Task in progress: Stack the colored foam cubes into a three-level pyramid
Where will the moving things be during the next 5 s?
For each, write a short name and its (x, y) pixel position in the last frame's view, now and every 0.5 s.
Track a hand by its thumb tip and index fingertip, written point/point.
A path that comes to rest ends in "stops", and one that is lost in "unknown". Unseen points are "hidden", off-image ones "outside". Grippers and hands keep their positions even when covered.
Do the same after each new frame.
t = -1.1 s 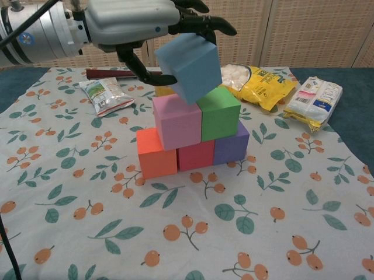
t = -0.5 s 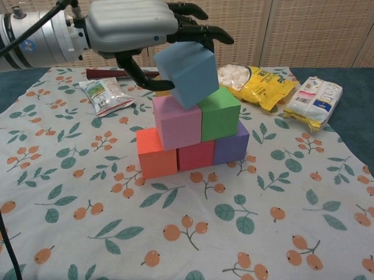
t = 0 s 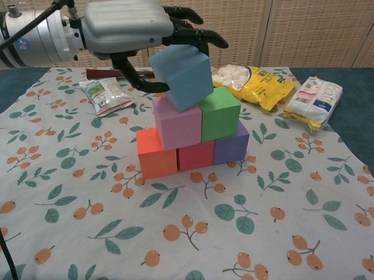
light blue foam cube: (182, 76) (180, 75) (182, 80) (187, 83) (186, 83) (186, 83) (186, 83) (186, 83) (186, 83) (189, 81) (198, 79)
left robot hand: (169, 88)/(227, 46) (167, 87)/(225, 45) (168, 92)/(227, 51) (172, 87)/(231, 44) (148, 69)/(208, 22) outside outside outside outside outside outside
right robot hand: outside outside outside outside outside (373, 38)/(306, 3) (299, 59)/(238, 14) (211, 86)/(160, 34) (196, 94)/(154, 53) (206, 89)/(175, 59) (213, 87)/(185, 57)

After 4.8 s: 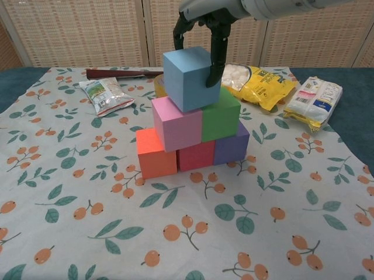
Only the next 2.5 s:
light blue foam cube: (192, 78) (207, 80) (205, 81) stops
right robot hand: (207, 86)/(179, 56) (222, 88)/(193, 58) (219, 89)/(191, 58) (217, 87)/(181, 46) (235, 60)/(195, 6) outside

